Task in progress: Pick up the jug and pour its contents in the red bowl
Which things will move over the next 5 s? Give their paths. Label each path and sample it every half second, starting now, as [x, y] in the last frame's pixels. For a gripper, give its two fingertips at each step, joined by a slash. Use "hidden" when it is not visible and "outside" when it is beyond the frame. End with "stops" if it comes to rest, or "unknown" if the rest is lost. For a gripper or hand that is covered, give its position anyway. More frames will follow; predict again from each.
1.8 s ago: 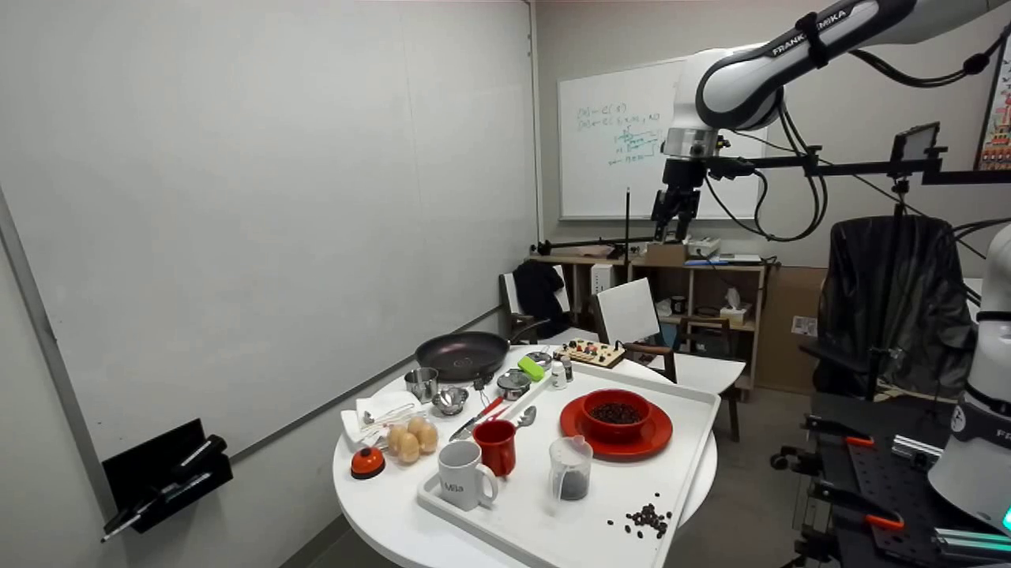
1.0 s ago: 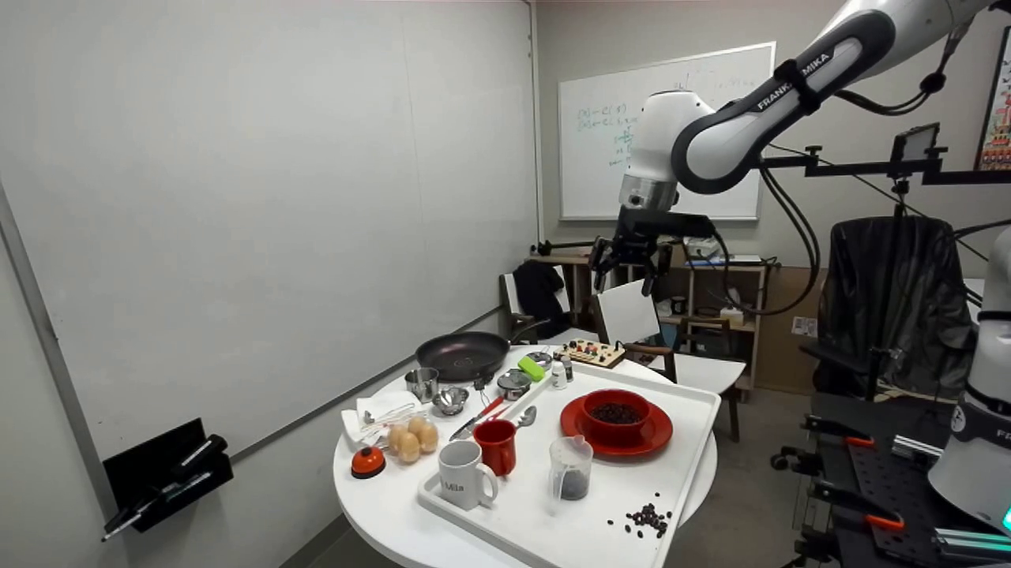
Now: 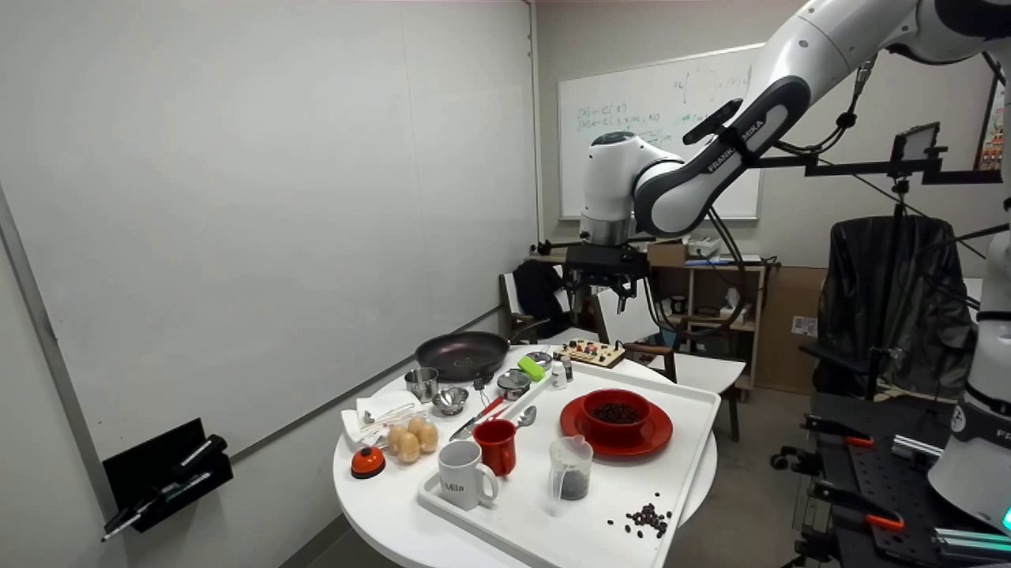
clear plastic jug: [570, 470] [570, 470] [570, 470] [570, 470] [570, 470] [570, 470] [570, 470] [570, 470] [567, 462] [563, 433] [577, 390]
portion of dark beans: [572, 484] [572, 484] [572, 484] [572, 484] [572, 484] [572, 484] [572, 484] [571, 484] [568, 476] [565, 446] [577, 402]
gripper: [615, 311]/[573, 306] [613, 346]/[569, 341] [605, 391]/[558, 389] [594, 419]/[549, 417] [581, 438]/[537, 435] [578, 454]/[534, 452] [584, 470]/[538, 469] [574, 476]/[553, 475] [570, 472]/[556, 471] [561, 439]/[548, 438] [580, 392]/[567, 391]

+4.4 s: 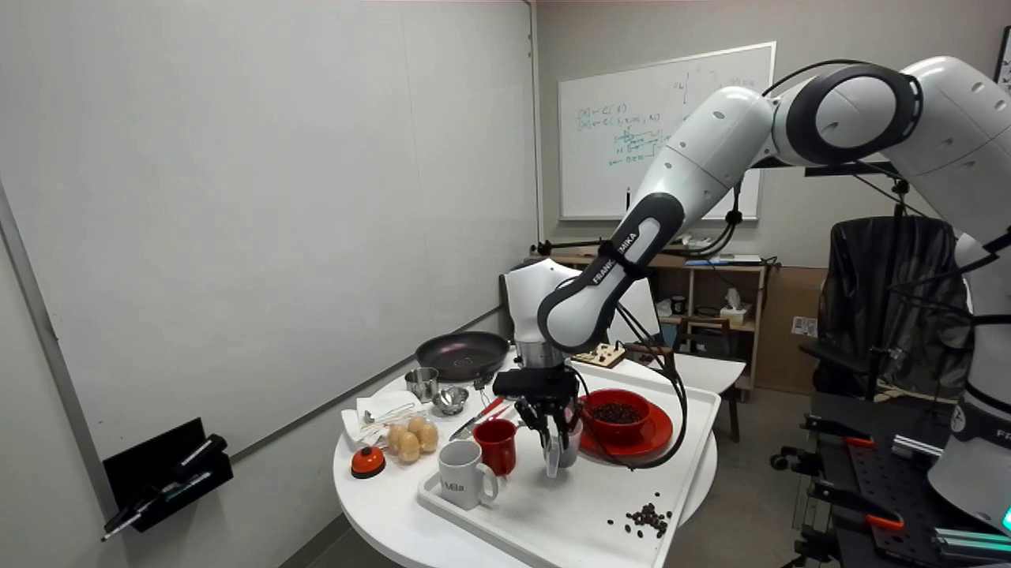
clear plastic jug: [561, 442] [574, 398] [593, 380] [608, 381] [614, 385] [612, 382] [610, 382] [602, 375] [602, 368] [605, 363] [608, 361]
portion of dark beans: [562, 454] [574, 411] [593, 393] [608, 395] [613, 397] [609, 395] [607, 396] [598, 390] [597, 382] [599, 377] [603, 376]
gripper: [562, 450]/[549, 449] [574, 399]/[562, 398] [598, 377]/[586, 377] [615, 373]/[602, 374] [622, 370]/[609, 371] [623, 363]/[609, 363] [621, 363]/[608, 362] [616, 356]/[603, 355] [617, 344]/[603, 342] [621, 340]/[608, 338] [624, 338]/[611, 337]

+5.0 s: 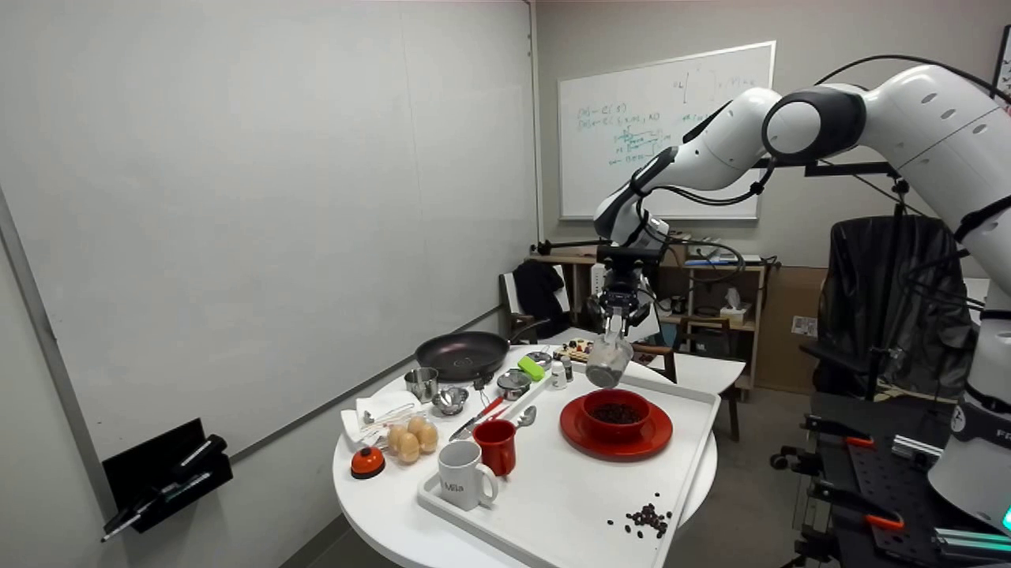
clear plastic jug: [608, 361] [613, 349] [609, 338] [602, 330] [600, 326] [601, 320] [602, 314] [601, 314] [603, 326] [607, 341] [616, 364]
portion of dark beans: [603, 376] [609, 364] [603, 352] [596, 343] [597, 337] [605, 370] [614, 409] stops
gripper: [624, 338]/[611, 337] [631, 326]/[617, 325] [622, 314]/[609, 313] [614, 308]/[602, 307] [613, 302]/[601, 301] [616, 293]/[604, 293] [616, 291]/[604, 290] [614, 290]/[602, 290] [608, 299]/[596, 299] [613, 317]/[600, 318] [625, 336]/[611, 339]

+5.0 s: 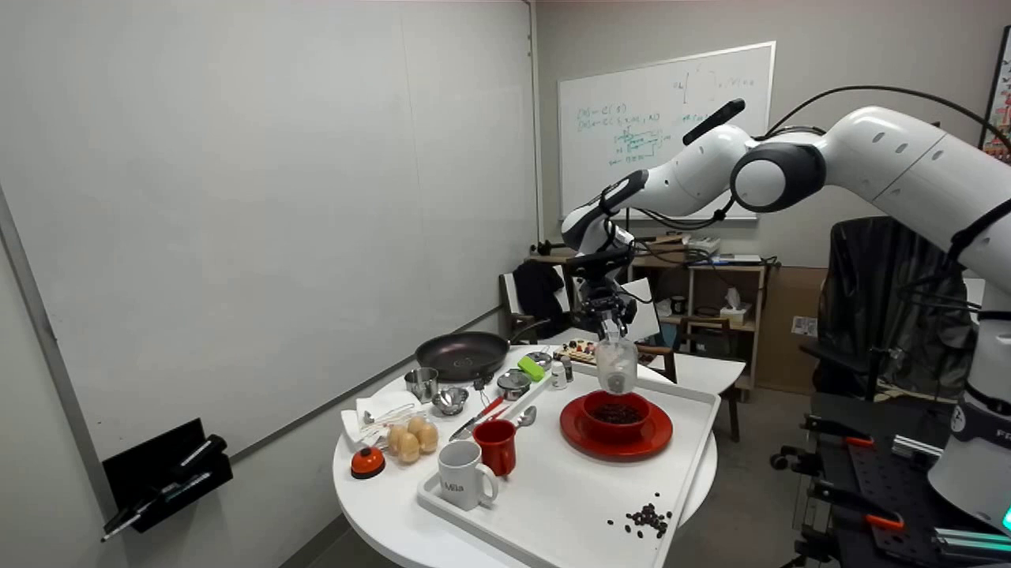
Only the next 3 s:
clear plastic jug: [616, 364] [610, 397] [591, 417] [586, 428] [581, 439] [584, 446] [586, 451]
gripper: [625, 336]/[611, 339] [621, 373]/[608, 377] [606, 403]/[593, 405] [607, 422]/[594, 425] [601, 435]/[588, 438] [602, 442]/[588, 446] [635, 437]/[597, 449]

